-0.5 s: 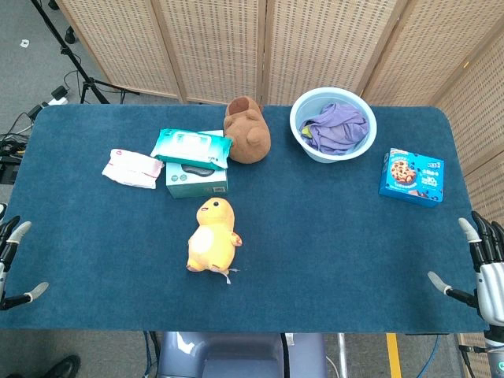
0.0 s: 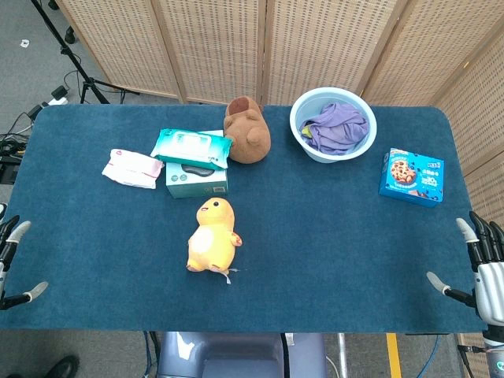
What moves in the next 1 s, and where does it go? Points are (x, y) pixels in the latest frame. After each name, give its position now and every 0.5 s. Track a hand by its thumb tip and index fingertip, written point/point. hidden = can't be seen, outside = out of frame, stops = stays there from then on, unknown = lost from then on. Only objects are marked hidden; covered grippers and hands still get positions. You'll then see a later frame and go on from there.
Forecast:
left robot hand: (46, 283)/(29, 223) (71, 276)/(68, 227) (103, 273)/(123, 242)

